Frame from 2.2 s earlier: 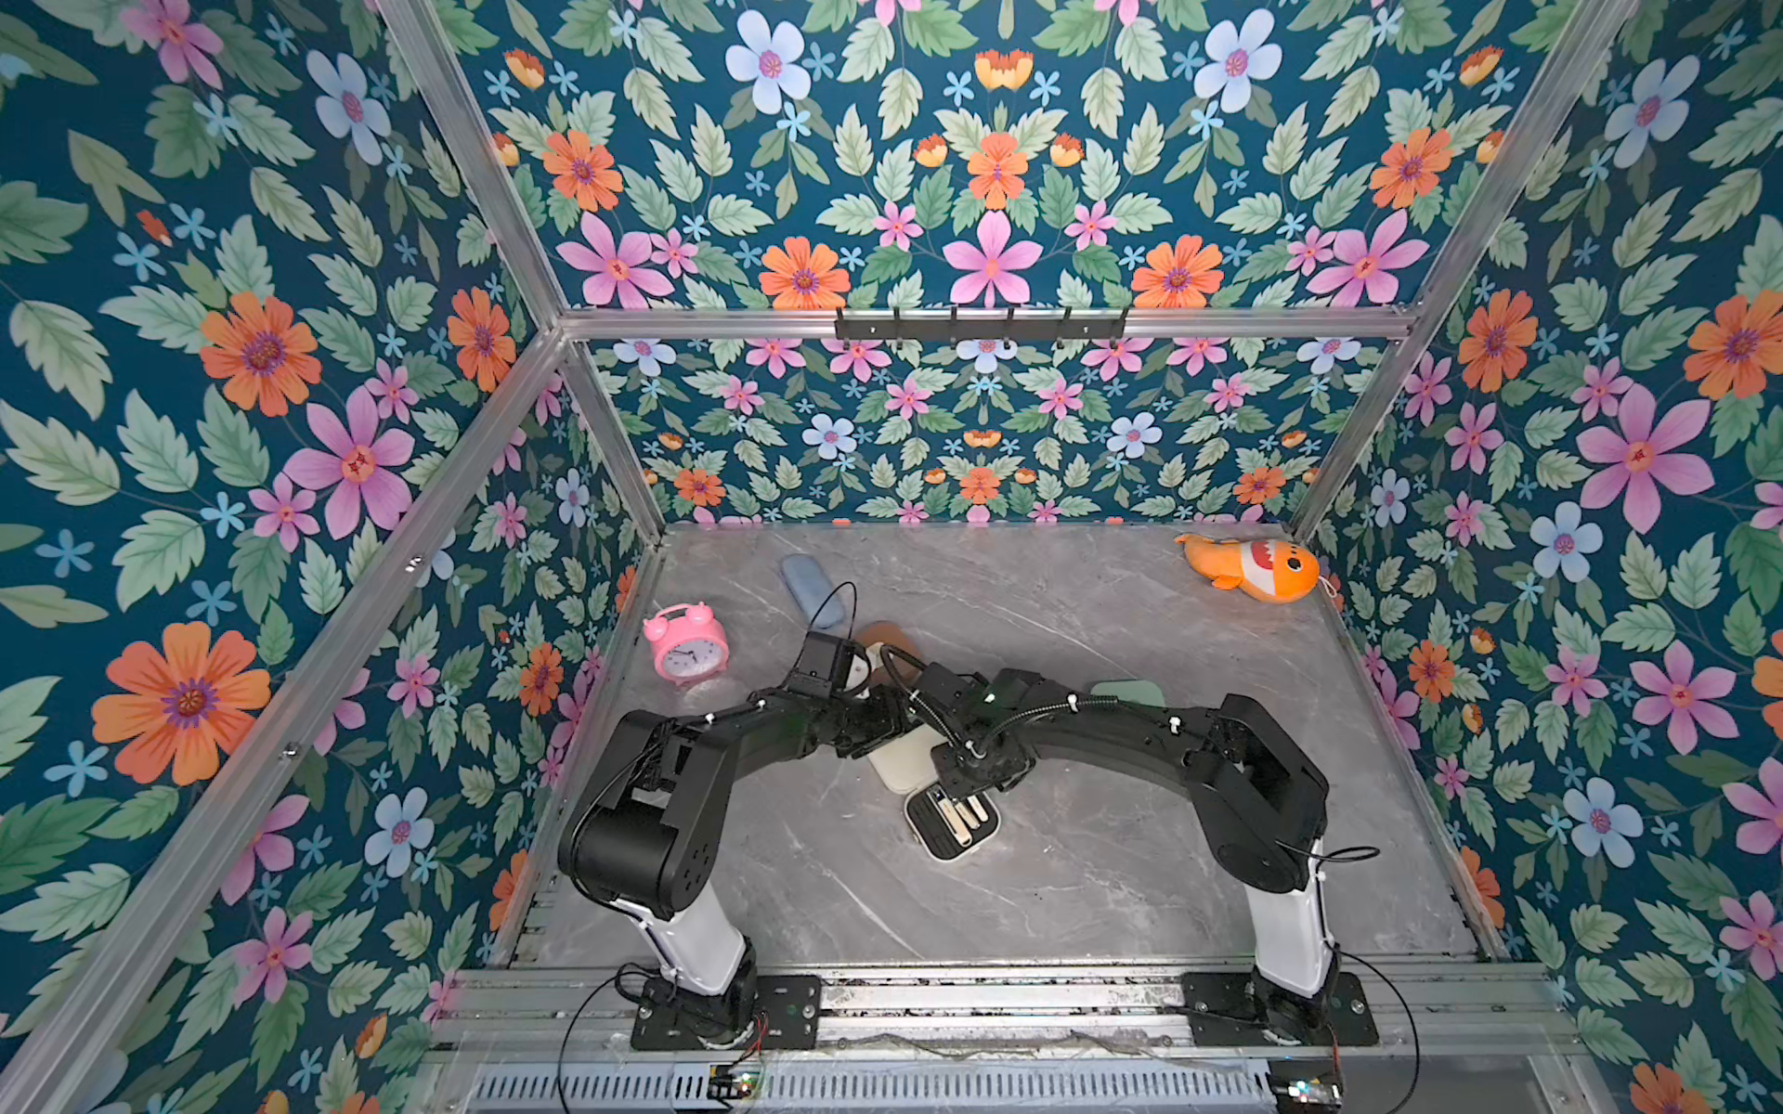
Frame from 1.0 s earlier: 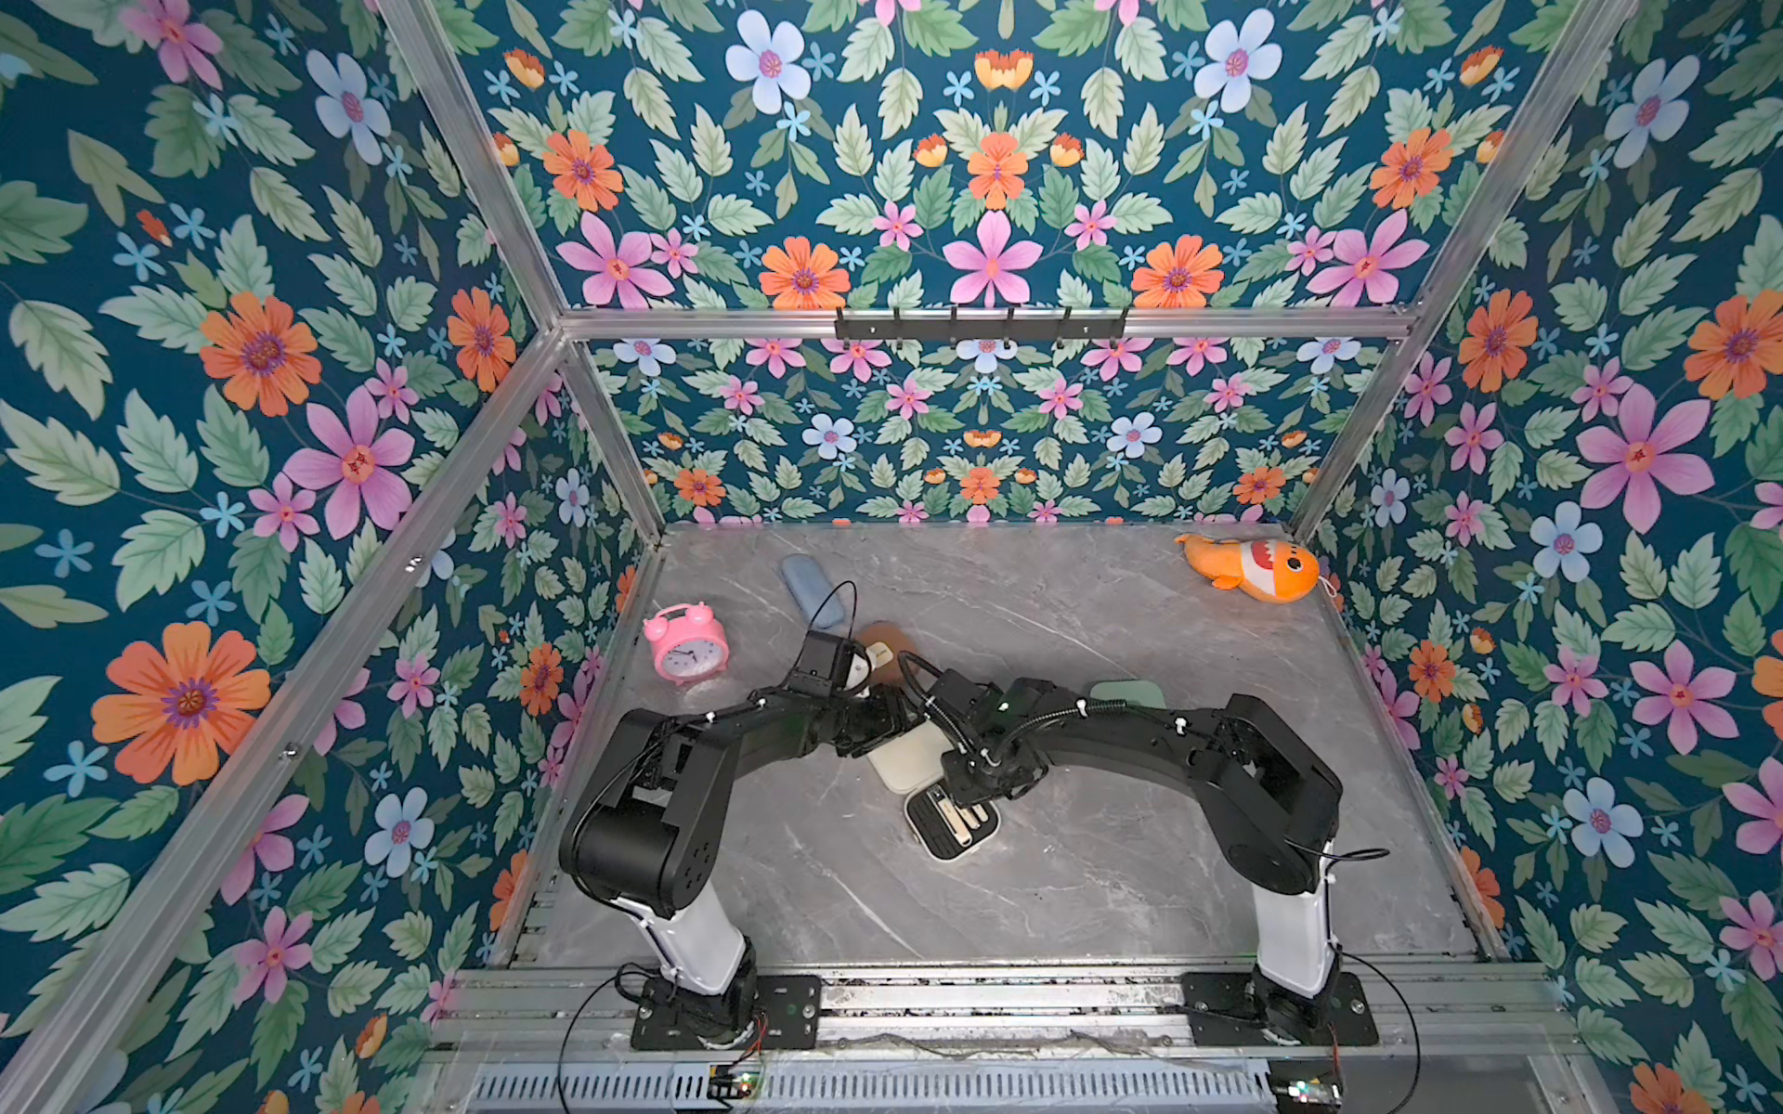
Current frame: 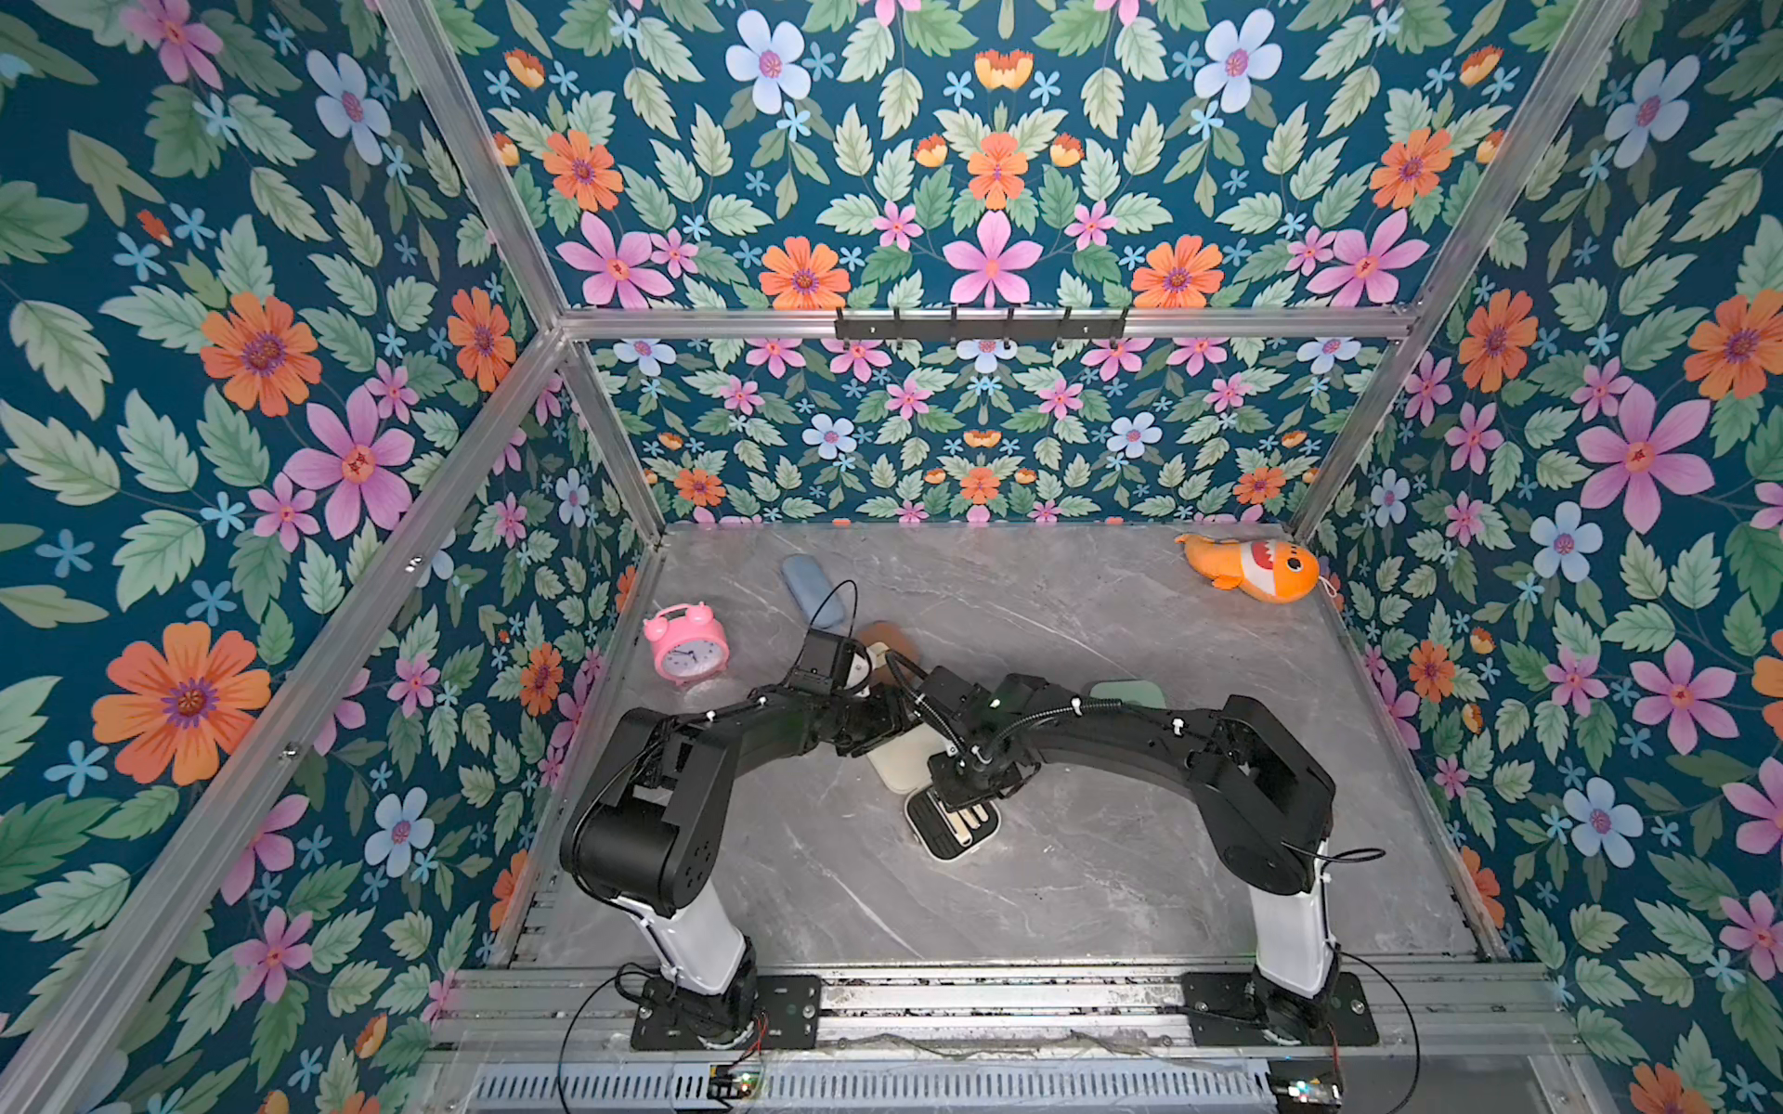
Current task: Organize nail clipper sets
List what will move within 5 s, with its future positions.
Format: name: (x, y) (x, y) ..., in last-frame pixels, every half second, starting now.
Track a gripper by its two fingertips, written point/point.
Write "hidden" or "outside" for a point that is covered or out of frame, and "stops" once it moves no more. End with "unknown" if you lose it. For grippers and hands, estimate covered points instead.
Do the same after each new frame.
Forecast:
small nail clipper: (978, 808) (978, 808) (978, 808) (978, 808) (978, 808) (978, 808) (975, 802) (972, 783) (964, 760) hidden hidden
robot's left gripper: (895, 733)/(923, 718) (895, 733)/(923, 719) (893, 717)/(922, 702) (828, 684)/(866, 661) (805, 718)/(838, 684) (834, 723)/(857, 692) (871, 729)/(893, 702) (892, 704)/(910, 681) (921, 727)/(940, 707) (939, 742)/(958, 723) (933, 744)/(955, 727)
robot's right gripper: (955, 797)/(959, 796) (963, 803)/(966, 802) (966, 808)/(968, 807) (974, 757)/(1005, 748) (1029, 832)/(1060, 826) (998, 851)/(1023, 846) (991, 847)/(1015, 843) (983, 825)/(1006, 822) (985, 789)/(1008, 789) (996, 747)/(1022, 750) (954, 753)/(975, 757)

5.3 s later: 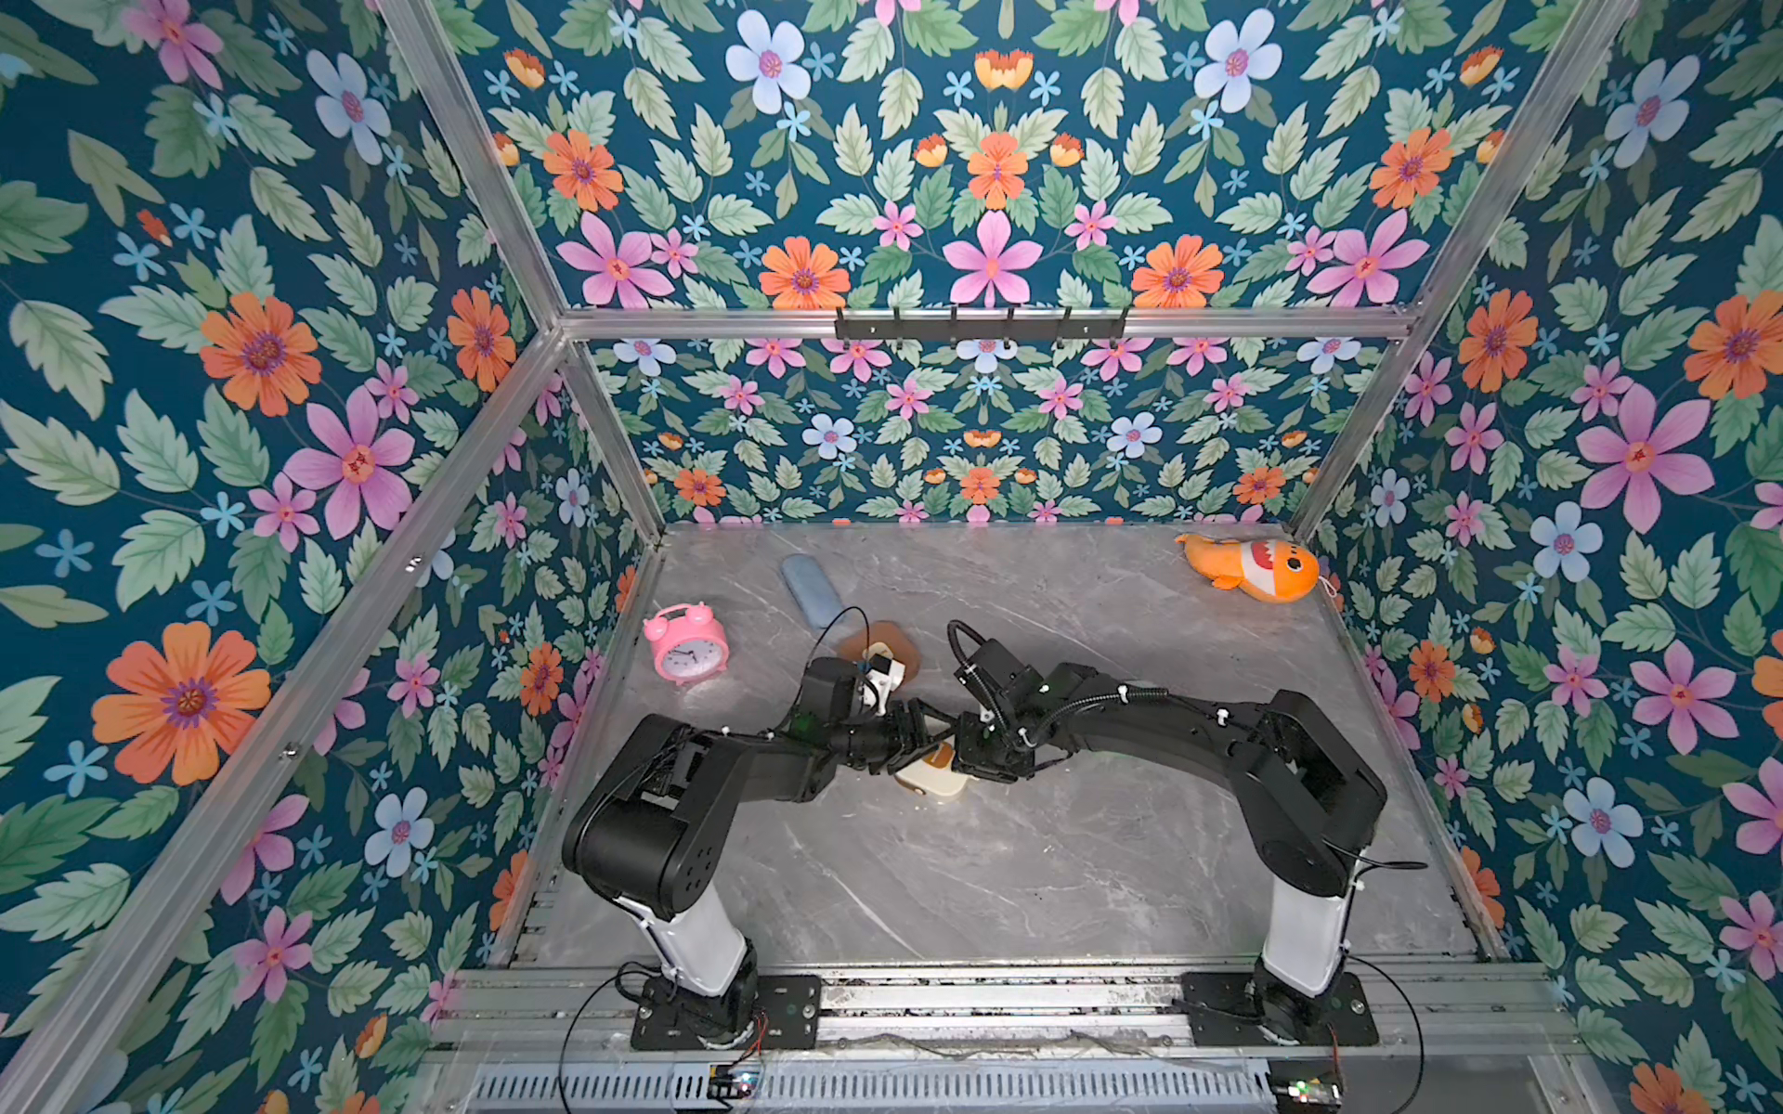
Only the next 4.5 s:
robot's left gripper: (933, 744)/(955, 727) (917, 729)/(943, 712) (884, 730)/(919, 717) (920, 736)/(945, 730) (868, 678)/(906, 665) (751, 575)/(828, 574) (702, 618)/(777, 609) (683, 682)/(749, 665) stops
robot's right gripper: (953, 766)/(973, 771) (959, 770)/(980, 776) (957, 766)/(978, 772) (949, 772)/(970, 779) (964, 749)/(1000, 758) (1089, 643)/(1138, 649) (1182, 643)/(1255, 657) (1189, 681)/(1259, 691) (1180, 680)/(1250, 688) (1195, 692)/(1262, 702)

